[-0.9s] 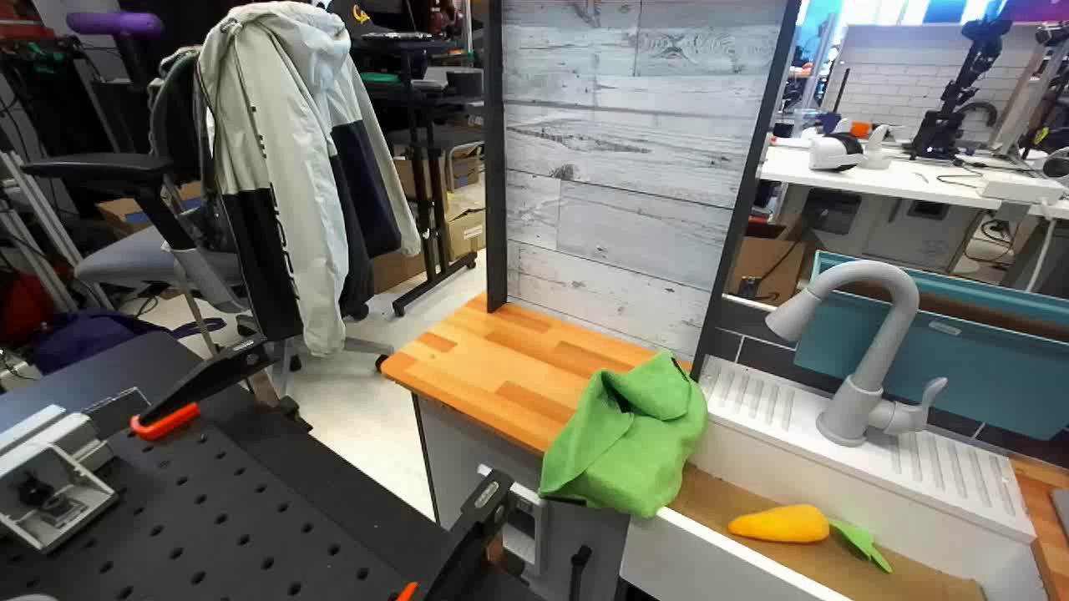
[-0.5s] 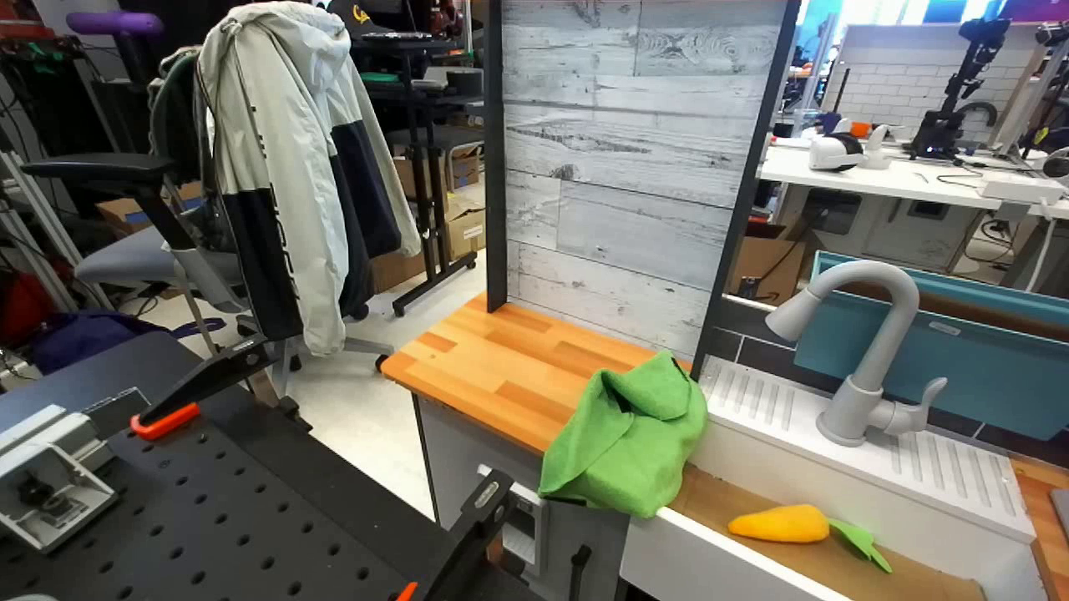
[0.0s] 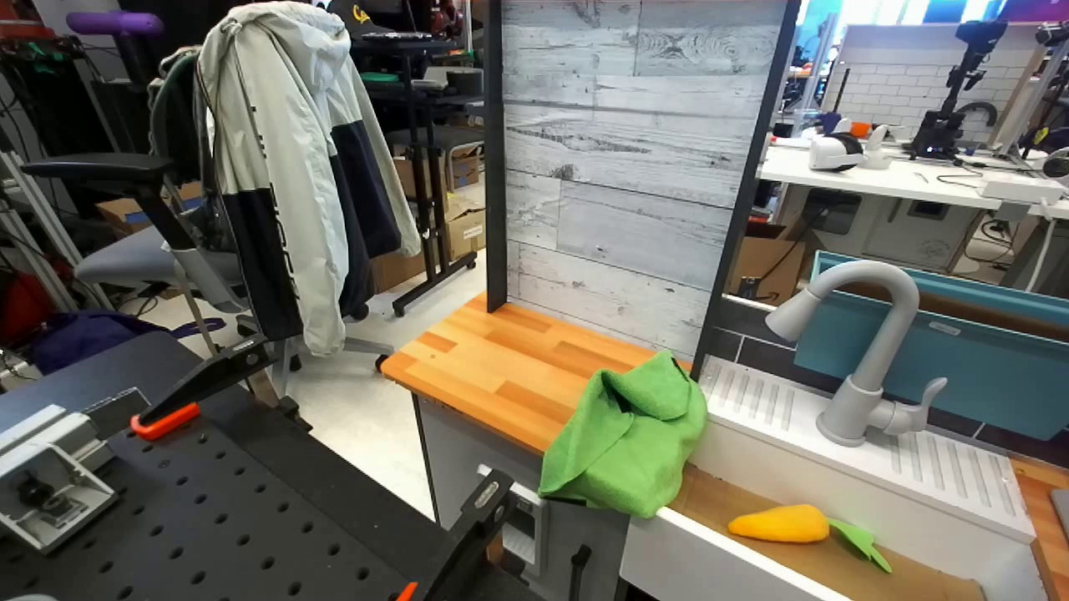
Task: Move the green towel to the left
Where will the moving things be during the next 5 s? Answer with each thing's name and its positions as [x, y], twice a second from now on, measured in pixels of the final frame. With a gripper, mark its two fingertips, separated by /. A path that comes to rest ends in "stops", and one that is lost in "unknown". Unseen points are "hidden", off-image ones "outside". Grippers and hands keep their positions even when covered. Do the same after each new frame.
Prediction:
gripper: outside outside outside [652, 49]/[520, 64] [671, 205]/[560, 185] [684, 306]/[591, 271] [696, 379]/[616, 337] [685, 434]/[617, 389] [680, 467]/[617, 425] [675, 463]/[612, 429] [671, 452]/[607, 424]

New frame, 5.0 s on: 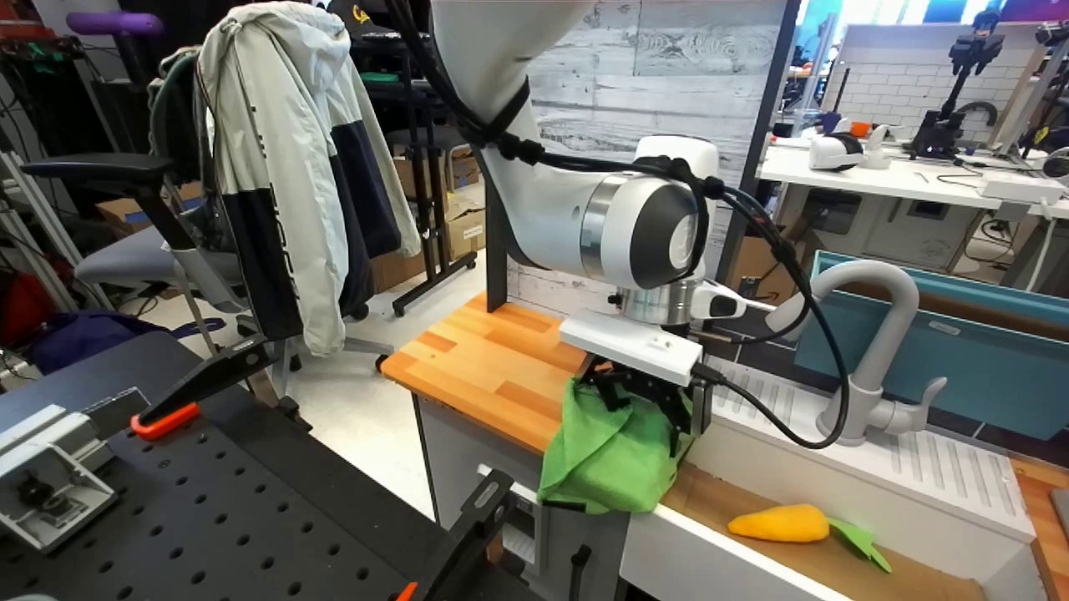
green towel: [620, 437] [621, 436] [619, 434] [616, 433] [606, 427] [590, 416] [574, 405] [550, 393] [523, 380] [501, 371] [491, 365]
gripper: [671, 452]/[607, 424] [673, 444]/[608, 419] [662, 412]/[599, 389] [650, 420]/[587, 396] [645, 420]/[583, 396] [628, 413]/[568, 392] [601, 406]/[544, 389] [573, 394]/[517, 381] [543, 380]/[489, 370] [526, 369]/[473, 361] [523, 357]/[470, 349]

